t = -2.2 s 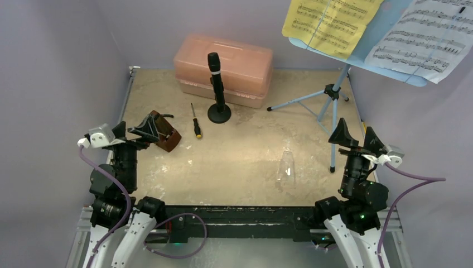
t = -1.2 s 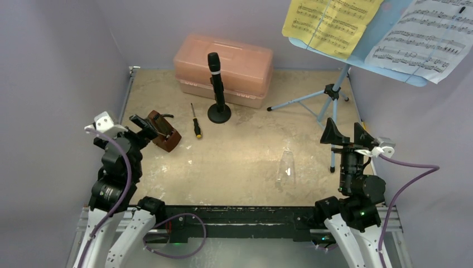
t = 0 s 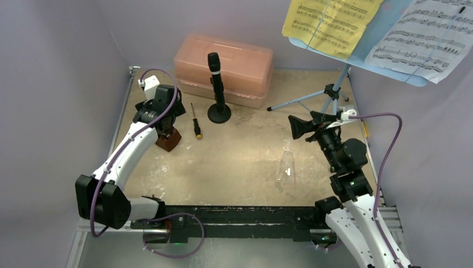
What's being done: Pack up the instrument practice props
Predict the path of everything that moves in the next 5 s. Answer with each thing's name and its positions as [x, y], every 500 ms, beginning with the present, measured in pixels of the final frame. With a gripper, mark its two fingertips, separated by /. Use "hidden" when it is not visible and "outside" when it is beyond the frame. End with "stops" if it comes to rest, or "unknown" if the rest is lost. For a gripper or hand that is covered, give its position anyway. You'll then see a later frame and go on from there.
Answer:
brown wooden metronome: [164, 132] [164, 132] [167, 134] [173, 141] [191, 142] [194, 142] [195, 140] [203, 141] [217, 146] stops
black and yellow screwdriver: [196, 122] [196, 122] [196, 122] [196, 122] [202, 121] [205, 118] [205, 118] [205, 118] [205, 118] hidden hidden
robot's left gripper: [154, 119]/[175, 108] [146, 119]/[167, 108] [155, 125]/[166, 120] [161, 129]/[173, 126] [191, 131]/[195, 131] [178, 132]/[195, 131] [184, 127]/[200, 126] [194, 130]/[204, 129] [213, 137]/[224, 138] [211, 130]/[231, 131] [211, 121]/[230, 120]
robot's right gripper: [290, 115]/[310, 111] [277, 121]/[294, 113] [274, 123]/[290, 114] [266, 130]/[280, 119] [254, 142]/[265, 128] [250, 151]/[262, 136] [244, 154]/[256, 140] [241, 155]/[252, 141] [236, 159]/[248, 144] [229, 163]/[244, 151] [221, 159]/[236, 149]

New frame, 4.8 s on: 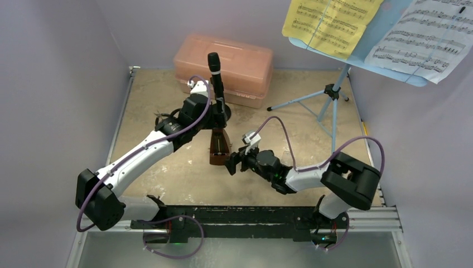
robot's left gripper: [206, 118]/[226, 117] [218, 128]/[235, 129] [217, 136]/[232, 138] [208, 131]/[225, 133] [198, 125]/[216, 123] [194, 120]/[211, 118] [201, 120]/[218, 119] [210, 121]/[226, 122] [215, 123]/[229, 125] [218, 125]/[231, 128] [220, 125]/[230, 128]
robot's right gripper: [223, 160]/[238, 149] [224, 155]/[240, 146] [234, 144]/[251, 138] [231, 147]/[244, 138] [226, 148]/[235, 140] [225, 141]/[228, 139] [227, 139]/[228, 138] stops

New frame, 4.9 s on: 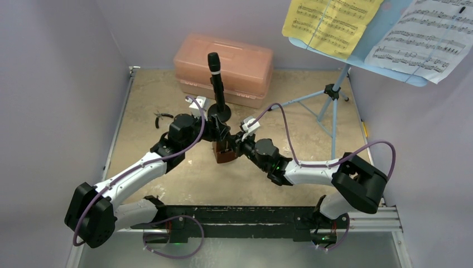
robot's left gripper: [220, 125]/[230, 128] [220, 125]/[232, 129] [220, 126]/[231, 130] [223, 126]/[231, 130] [224, 127]/[231, 130] [224, 127]/[232, 130] [224, 127]/[232, 130] [224, 127]/[234, 132] [224, 128]/[234, 133] [222, 127]/[236, 133] [210, 124]/[227, 128]
robot's right gripper: [227, 136]/[227, 136] [227, 136]/[227, 136] [228, 136]/[228, 136] [229, 136]/[230, 136] [235, 136]/[235, 136] [232, 137]/[232, 137] [231, 137]/[231, 137] [232, 135]/[232, 135] [228, 138]/[228, 138] [231, 140]/[234, 137] [243, 143]/[261, 137]

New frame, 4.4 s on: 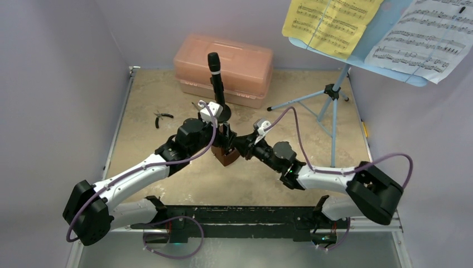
clear plastic metronome cover: [286, 168] [286, 168] [286, 168] [286, 168] [286, 168] [286, 168] [283, 169] [279, 171] [269, 169] [253, 157] [237, 146]
robot's left gripper: [222, 127]/[236, 134] [211, 124]/[228, 128] [195, 130]/[212, 130] [194, 133]/[211, 133] [191, 133]/[209, 132] [190, 133]/[208, 132] [189, 134]/[208, 132] [189, 134]/[207, 132] [189, 133]/[207, 132] [190, 134]/[209, 133] [193, 128]/[212, 127]
robot's right gripper: [231, 140]/[233, 138] [242, 144]/[259, 137] [258, 149]/[279, 152] [277, 151]/[297, 156] [278, 155]/[295, 159] [278, 158]/[293, 161] [275, 161]/[290, 162] [273, 165]/[285, 165] [265, 160]/[277, 160] [248, 143]/[260, 141] [236, 134]/[248, 129]

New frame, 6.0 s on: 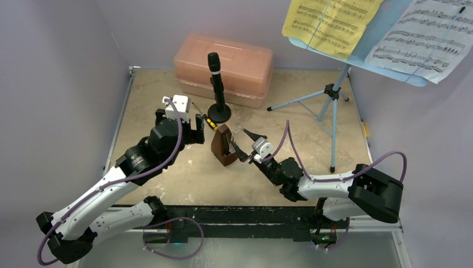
robot's left gripper: [180, 121]/[203, 123] [172, 120]/[194, 122] stops
robot's right gripper: [232, 140]/[242, 130] [226, 147]/[235, 136] [227, 153]/[236, 143] [225, 148]/[234, 138] [222, 149]/[231, 139] [222, 149]/[231, 139] [223, 148]/[232, 138] [222, 146]/[232, 136] stops

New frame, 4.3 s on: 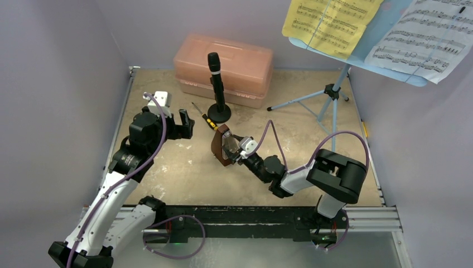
robot's left gripper: [171, 119]/[193, 121] [172, 119]/[194, 121] [172, 118]/[194, 120] [172, 118]/[194, 120] [172, 118]/[194, 120] [172, 118]/[194, 121] [172, 118]/[194, 121] [173, 118]/[194, 121] [173, 118]/[195, 121] [185, 119]/[204, 124] [187, 121]/[206, 126]

